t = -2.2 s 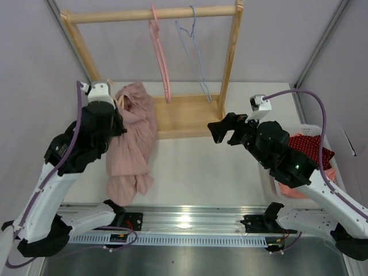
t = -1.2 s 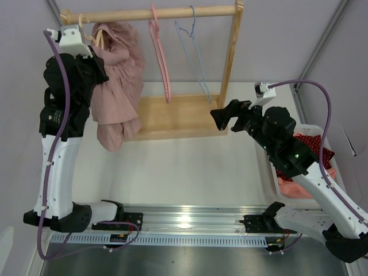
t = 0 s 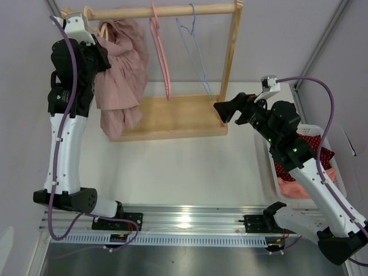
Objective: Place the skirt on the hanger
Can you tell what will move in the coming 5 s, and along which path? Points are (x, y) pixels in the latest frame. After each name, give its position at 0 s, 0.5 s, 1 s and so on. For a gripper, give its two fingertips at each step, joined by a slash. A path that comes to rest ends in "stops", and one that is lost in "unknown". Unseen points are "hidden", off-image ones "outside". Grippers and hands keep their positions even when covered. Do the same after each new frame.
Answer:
dusty pink skirt: (120, 75) (121, 70) (120, 66) (120, 70) (118, 75) (116, 77) (112, 77) stops
red polka-dot skirt: (300, 155) (300, 155) (300, 155) (300, 155) (300, 155) (300, 155) (299, 155) (298, 156) (298, 156) (295, 153) (284, 125)
robot's left gripper: (102, 50)/(105, 49) (102, 47)/(105, 47) (102, 47)/(105, 46) (103, 46)/(106, 45) (96, 55)/(110, 51) (87, 60)/(107, 56) (122, 89)/(138, 90) (139, 113)/(152, 117) (144, 117)/(156, 121) (144, 120)/(156, 123) (147, 121)/(158, 124)
robot's right gripper: (216, 103)/(233, 101) (215, 103)/(232, 101) (216, 103)/(233, 101) (216, 104)/(233, 103) (219, 106)/(236, 105) (225, 109)/(245, 111) (268, 133)/(286, 145) (285, 152)/(299, 169) (287, 160)/(298, 177) (289, 166)/(289, 166) (301, 121)/(301, 121)

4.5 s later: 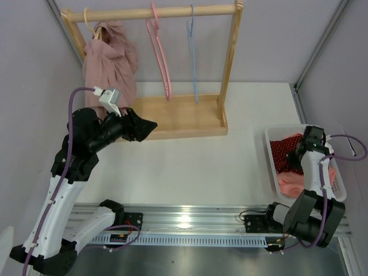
red polka-dot skirt: (295, 153) (283, 122) (228, 146) (214, 171) (216, 170) (216, 170) (215, 170) (215, 170) (210, 168) (215, 166) (215, 153)
robot's left gripper: (145, 120)/(157, 123) (147, 121)/(158, 124) (148, 124)/(160, 126) (172, 153)/(180, 156) (195, 177)/(206, 185) (210, 180)/(220, 190) (209, 181)/(213, 186) (206, 179)/(206, 179) (197, 164)/(197, 164) (197, 147)/(209, 154) (192, 165)/(204, 172)
robot's right gripper: (290, 163)/(291, 163) (295, 117)/(295, 117) (218, 142)/(231, 146) (222, 156)/(236, 160) (236, 166)/(248, 172) (239, 173)/(245, 177) (238, 177)/(244, 180) (238, 178)/(242, 180) (230, 169)/(230, 169) (225, 149)/(225, 149) (216, 136)/(216, 136)

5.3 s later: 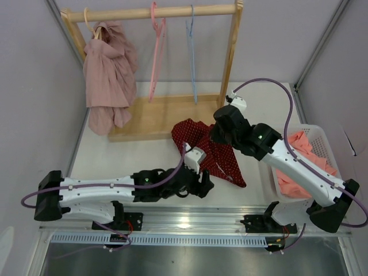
red polka-dot skirt: (209, 151) (205, 150) (205, 150) (205, 150) (203, 151) (198, 146) (193, 138) (198, 146) (202, 159) (204, 160) (206, 159)
robot's left gripper: (200, 176)/(213, 184) (213, 179)/(232, 187) (221, 179)/(242, 185) (217, 177)/(235, 179) (221, 180)/(221, 180) (194, 170)/(194, 170) (159, 135)/(159, 135) (166, 116)/(166, 116) (174, 173)/(174, 173) (178, 175)/(188, 177) (179, 178)/(189, 180)
robot's right gripper: (211, 133)/(211, 133) (206, 133)/(206, 133) (206, 134)/(206, 134) (205, 134)/(205, 134) (206, 134)/(206, 134) (223, 121)/(223, 121) (232, 109)/(232, 109) (240, 102)/(240, 102) (233, 152)/(233, 152) (238, 141)/(238, 141) (242, 134)/(242, 134)

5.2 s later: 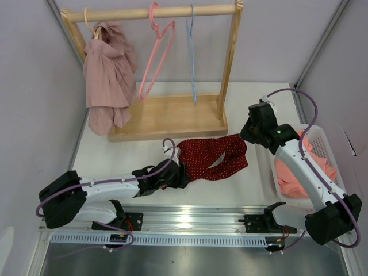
red polka-dot skirt: (206, 159) (208, 159) (208, 159) (210, 158) (206, 153) (198, 148) (199, 150) (193, 156) (193, 162) stops
robot's left gripper: (180, 179)/(189, 180) (185, 176)/(191, 176) (185, 177)/(192, 178) (190, 175)/(190, 175) (173, 144)/(173, 144) (144, 134)/(144, 134) (149, 122)/(149, 122) (158, 124)/(158, 124) (156, 155)/(156, 155) (151, 170)/(161, 167) (149, 129)/(158, 133)
robot's right gripper: (242, 134)/(242, 134) (244, 134)/(244, 134) (248, 136)/(248, 136) (249, 135)/(249, 135) (259, 119)/(259, 119) (274, 111)/(274, 111) (252, 99)/(252, 99) (240, 112)/(240, 112) (240, 148)/(240, 148) (234, 160)/(244, 167) (234, 140)/(245, 147)

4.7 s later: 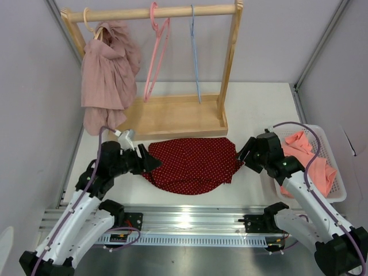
pink plastic hanger: (157, 53) (157, 53) (158, 53) (157, 53) (158, 53) (156, 52) (155, 50) (155, 62) (154, 82) (159, 106) (180, 143)
robot's left gripper: (152, 164)/(161, 162) (144, 107)/(153, 113) (140, 41)/(157, 41) (149, 47)/(166, 48) (150, 50)/(162, 50) (156, 52)/(159, 52) (155, 47)/(155, 47) (150, 48)/(150, 48) (148, 68)/(148, 68) (156, 110)/(156, 110) (172, 147)/(172, 147)
robot's right gripper: (235, 156)/(245, 163) (234, 136)/(244, 142) (233, 136)/(244, 142) (235, 134)/(245, 139) (235, 133)/(245, 139) (236, 133)/(245, 138) (236, 133)/(246, 138) (236, 132)/(246, 138) (237, 133)/(246, 138) (239, 135)/(250, 139) (242, 139)/(252, 143)

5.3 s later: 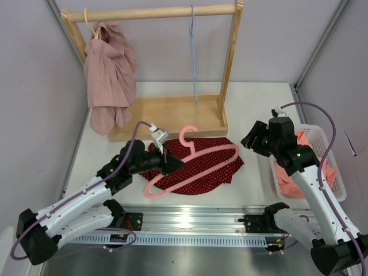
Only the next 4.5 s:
pink plastic hanger: (191, 165) (198, 175) (200, 181) (199, 182) (198, 183) (199, 180) (195, 172) (193, 169) (193, 167) (192, 165)
robot's left gripper: (185, 164)/(185, 164) (195, 178)/(195, 178) (195, 179)/(195, 179) (193, 179)/(193, 179) (191, 180)/(191, 180) (191, 178)/(191, 178) (188, 170)/(188, 170) (185, 165)/(185, 165) stops
robot's right gripper: (242, 141)/(253, 145) (235, 163)/(242, 166) (231, 175)/(237, 178) (226, 177)/(234, 181) (227, 178)/(229, 178) (228, 171)/(229, 171) (229, 166)/(230, 166) (232, 158)/(233, 158) (236, 152)/(236, 152) (234, 152)/(234, 152)

